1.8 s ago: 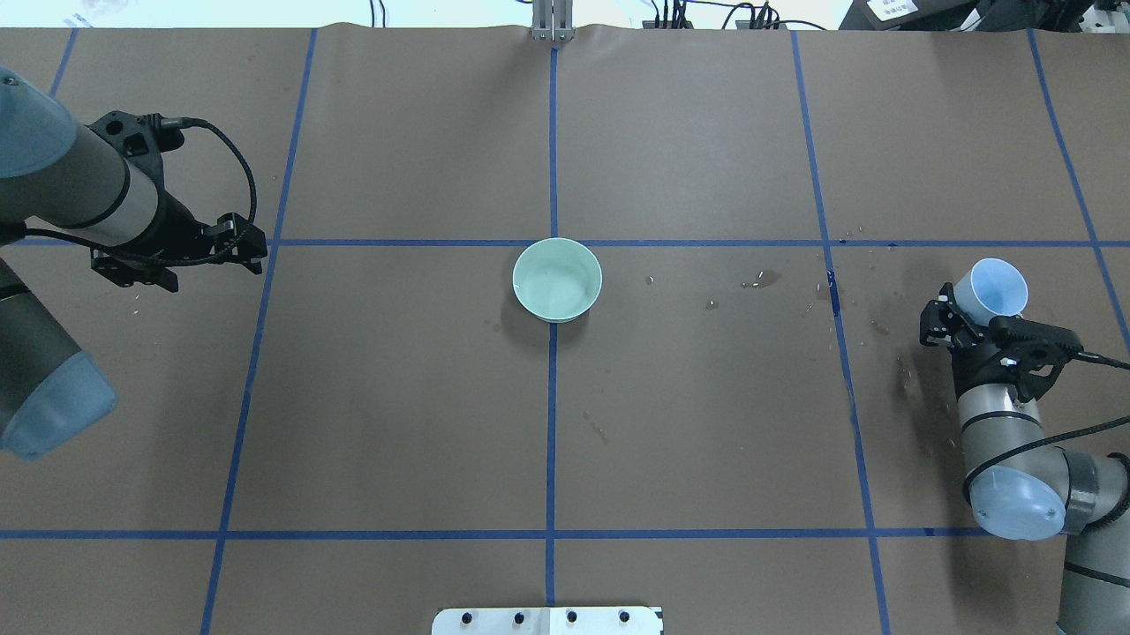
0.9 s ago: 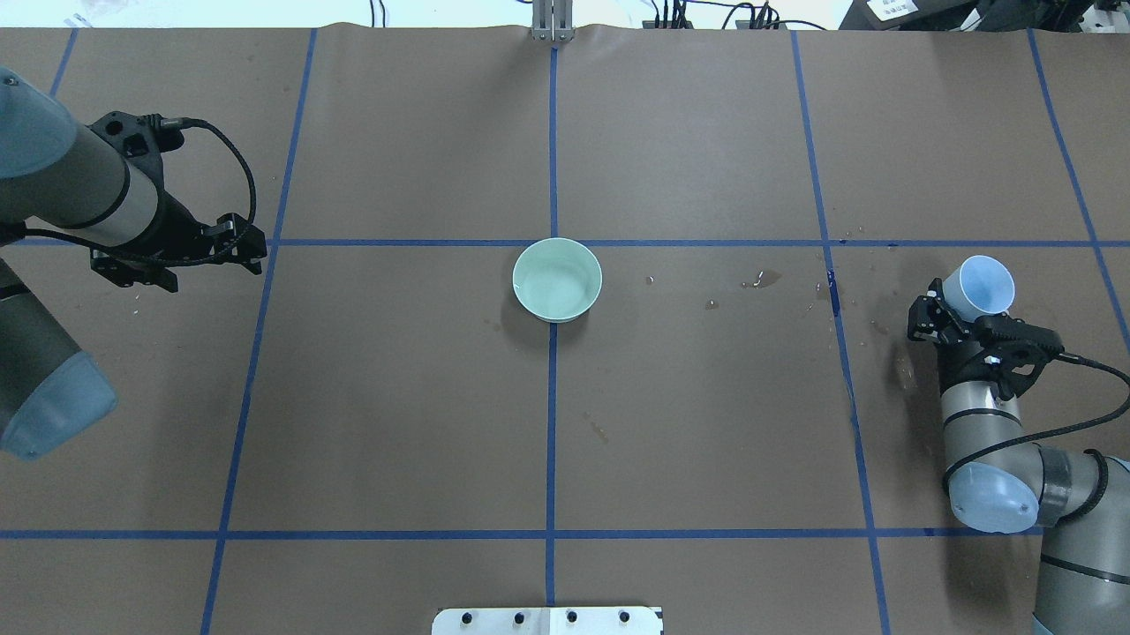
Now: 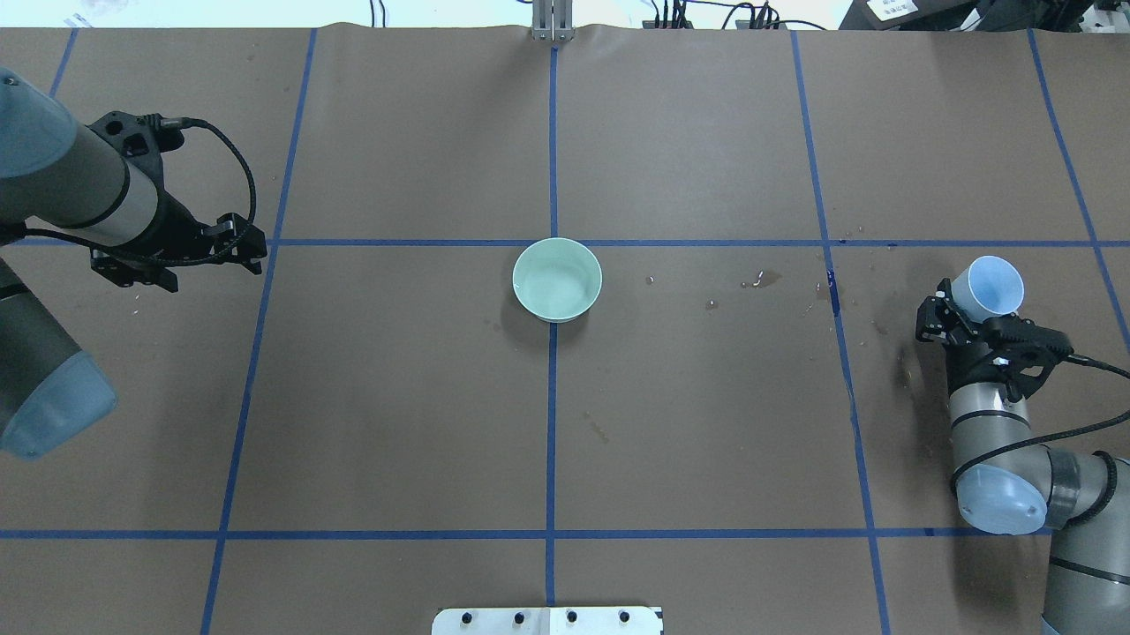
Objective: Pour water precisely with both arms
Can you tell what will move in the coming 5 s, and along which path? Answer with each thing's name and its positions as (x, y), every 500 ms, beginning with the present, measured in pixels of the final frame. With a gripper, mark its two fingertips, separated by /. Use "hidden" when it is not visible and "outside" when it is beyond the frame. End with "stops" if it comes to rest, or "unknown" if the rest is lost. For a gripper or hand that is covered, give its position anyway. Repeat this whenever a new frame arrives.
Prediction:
robot's right gripper: (945, 282)/(996, 294) (947, 282)/(998, 294) (946, 284)/(1004, 297) (941, 285)/(1009, 300) (950, 289)/(1019, 304) (952, 302)/(1022, 314) (953, 313)/(1024, 324) (962, 328)/(1035, 337) (1008, 324)/(1088, 333) (1037, 301)/(1128, 305) (1121, 259)/outside

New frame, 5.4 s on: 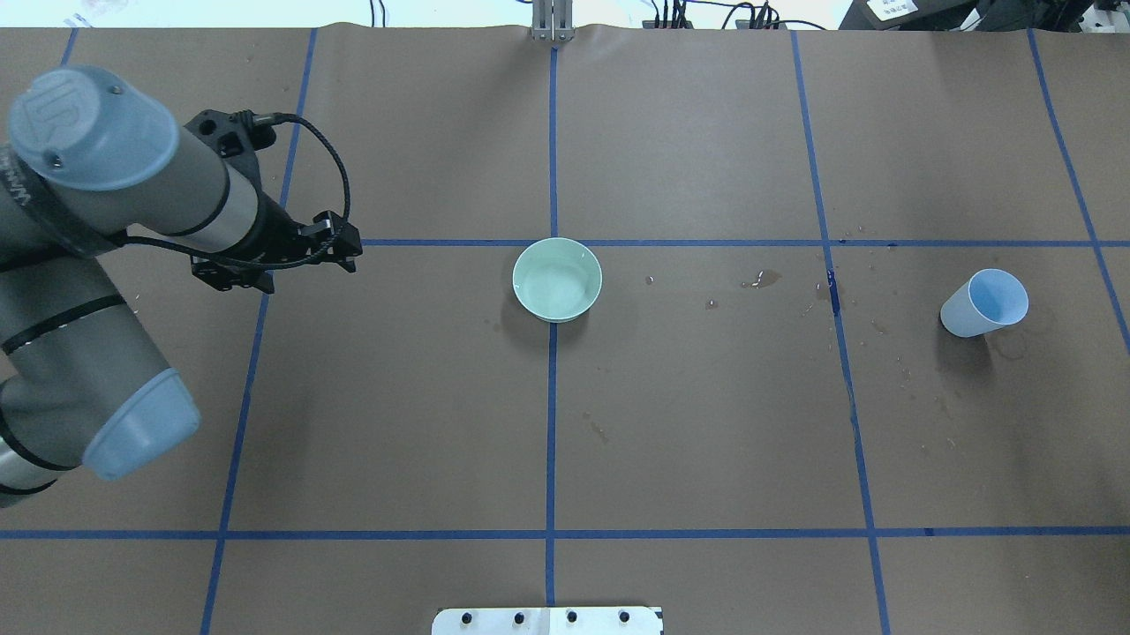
pale green bowl: (556, 280) (556, 280) (556, 280) (556, 280) (557, 279) (560, 273) (563, 268) (493, 254) (352, 232) (170, 231) (52, 231)
robot's left gripper: (278, 282)/(352, 263) (385, 258)/(451, 231) (453, 270)/(512, 248) (481, 296)/(539, 276) (498, 298)/(547, 282) (505, 299)/(539, 289) (530, 292)/(531, 291) (488, 256)/(490, 255) (311, 245)/(313, 244) (133, 242)/(135, 241) (17, 240)/(18, 240)

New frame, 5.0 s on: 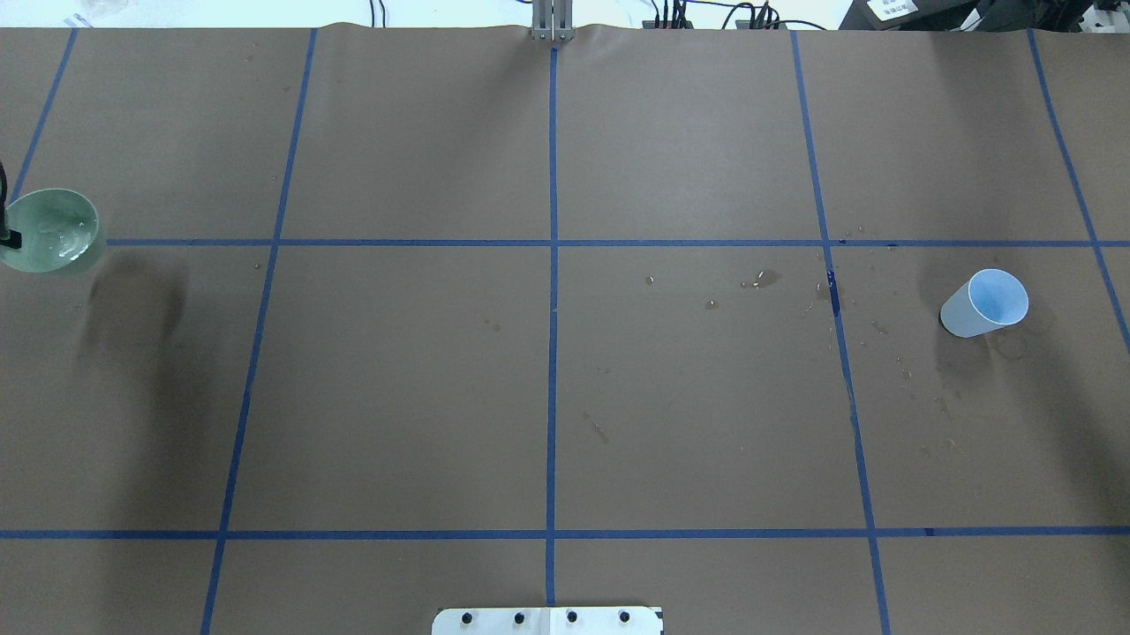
pale green bowl: (51, 231) (41, 246) (30, 262) (20, 277) (26, 292) (43, 307) stops
robot's left gripper: (16, 240)/(17, 240) outside outside outside outside (1, 311)/(3, 311) outside/(17, 315) outside/(26, 297) outside outside outside

